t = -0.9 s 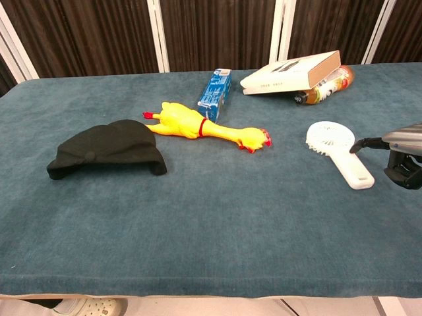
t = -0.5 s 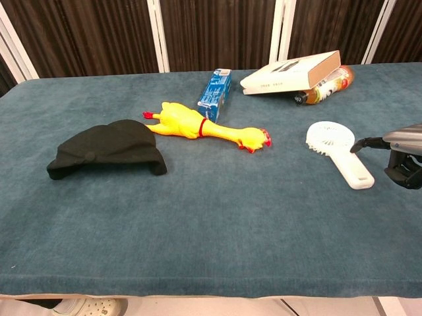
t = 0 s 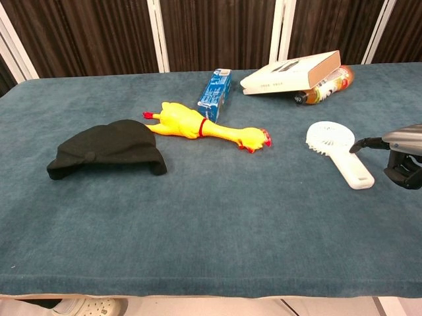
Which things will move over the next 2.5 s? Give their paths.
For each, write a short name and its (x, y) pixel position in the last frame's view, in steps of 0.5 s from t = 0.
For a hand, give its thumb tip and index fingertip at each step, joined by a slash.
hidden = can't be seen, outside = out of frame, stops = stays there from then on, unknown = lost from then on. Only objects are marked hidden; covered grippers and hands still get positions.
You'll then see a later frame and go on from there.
five-fingered robot hand: (385, 171)/(351, 151) (383, 172)/(348, 152) (383, 173)/(347, 152) (383, 172)/(348, 152) (392, 159)/(356, 136) outside

